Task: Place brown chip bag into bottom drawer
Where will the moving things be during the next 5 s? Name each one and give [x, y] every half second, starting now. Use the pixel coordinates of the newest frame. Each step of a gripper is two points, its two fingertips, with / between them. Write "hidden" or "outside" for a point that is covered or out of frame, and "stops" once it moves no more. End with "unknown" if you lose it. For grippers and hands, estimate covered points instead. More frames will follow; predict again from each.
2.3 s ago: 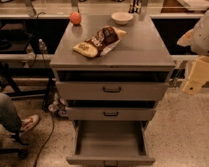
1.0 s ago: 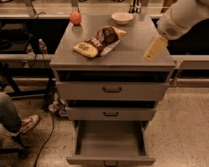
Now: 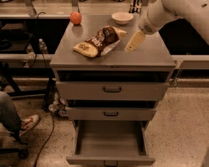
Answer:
brown chip bag: [100, 42] [100, 42] [100, 42] [100, 42] [99, 42] [115, 37] [125, 37] [132, 39] [134, 41] [139, 51] [150, 64]
robot gripper: [127, 51]/[126, 47] [119, 48]/[117, 40] [113, 47]/[110, 36] [108, 46]/[105, 32] [106, 41]/[106, 31] [122, 30]/[120, 23] [131, 27]/[129, 21] [138, 27]/[137, 22] [139, 31]/[139, 26] [146, 39]/[146, 34] [153, 49]/[155, 43]

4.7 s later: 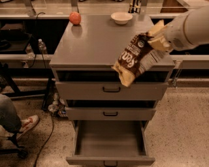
brown chip bag: [141, 55] [149, 64] [149, 70] [147, 81] [143, 97] [140, 112] [135, 122] [129, 134] [122, 146] [119, 145] [117, 143]
robot gripper: [149, 42]/[149, 37] [154, 50]/[156, 44] [153, 56]/[155, 50] [151, 68]/[152, 63] [148, 85]/[149, 81] [144, 102]/[145, 98] [139, 114]/[140, 110] [132, 126]/[133, 123] [125, 140]/[127, 136] [123, 139]/[124, 136] [120, 138]/[121, 135]

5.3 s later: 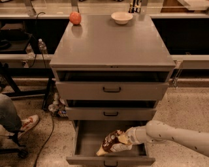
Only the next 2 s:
brown chip bag: [115, 143] [110, 142] [104, 142] [106, 143] [110, 146]
robot gripper: [118, 138]/[120, 135] [113, 138]/[115, 135] [108, 139]/[110, 136] [109, 139]/[111, 135] [110, 139]/[115, 133]

